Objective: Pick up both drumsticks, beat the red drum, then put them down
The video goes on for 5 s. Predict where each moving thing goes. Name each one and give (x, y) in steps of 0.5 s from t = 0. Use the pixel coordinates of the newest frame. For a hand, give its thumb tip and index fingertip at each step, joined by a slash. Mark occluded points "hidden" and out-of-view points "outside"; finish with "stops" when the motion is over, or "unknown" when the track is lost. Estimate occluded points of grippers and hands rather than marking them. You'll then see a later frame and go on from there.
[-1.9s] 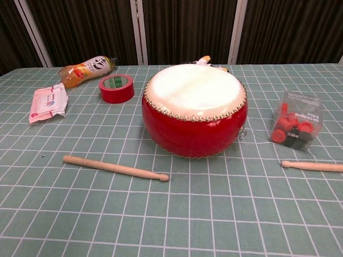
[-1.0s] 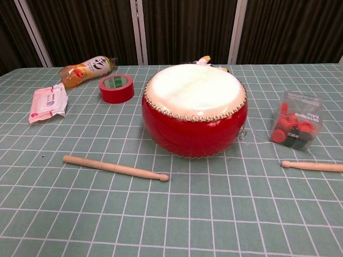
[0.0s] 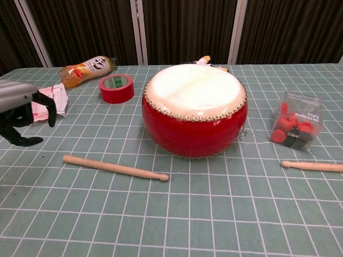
wooden drumstick: (116, 168) (116, 168) (116, 168) (117, 170) (116, 135) (89, 82) (80, 67) (78, 71) (81, 77) (82, 80) (80, 79)
left robot hand: (42, 140)/(51, 125) (66, 157)/(75, 145) (79, 167)/(87, 156) (84, 169)/(89, 160) (80, 134)/(84, 125) (50, 88)/(52, 76) (40, 76)/(42, 63) (39, 78)/(42, 66) (42, 84)/(44, 72) stops

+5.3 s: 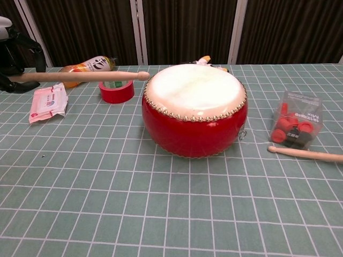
wooden drumstick: (78, 77) (68, 64) (66, 47) (76, 21) (84, 16) (82, 36) (105, 24) (140, 54) (146, 74) (132, 32) (108, 0)
wooden drumstick: (323, 156) (334, 102) (338, 39) (311, 43) (280, 37) (294, 76) (311, 16) (330, 5) (340, 7) hidden (281, 51)
left robot hand: (39, 84)/(41, 72) (28, 73)/(31, 60) (29, 57)/(30, 44) (39, 33)/(40, 20) (47, 28)/(46, 14) (46, 46)/(47, 33) (66, 34)/(68, 20) (103, 57)/(109, 44) (111, 77)/(117, 65) (101, 40)/(103, 29) (77, 13)/(77, 0)
right robot hand: outside outside outside outside (322, 48)/(320, 34) (331, 75)/(325, 64) outside outside outside outside (319, 54)/(318, 40)

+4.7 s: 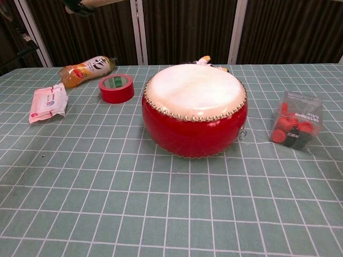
wooden drumstick: (124, 0) (96, 0) (100, 3) (118, 4) (141, 48) (147, 81) (151, 66) (105, 112) (95, 148) (93, 177) (93, 177)
wooden drumstick: hidden (281, 51) (292, 66) (317, 40) (338, 22) (342, 19) (342, 39) (342, 133) (342, 172) (341, 190) (341, 192)
left robot hand: (93, 12)/(94, 0) (65, 14)/(65, 0) (64, 22)/(64, 7) (83, 23)/(84, 9) (108, 58)/(111, 45) (114, 85)/(118, 73) (113, 77)/(117, 64) (69, 121)/(72, 109) (61, 151)/(64, 140) (51, 163)/(70, 136) (44, 149)/(67, 105)
right robot hand: outside (319, 54)/(318, 40) (330, 64)/(326, 52) outside outside outside outside outside outside outside outside

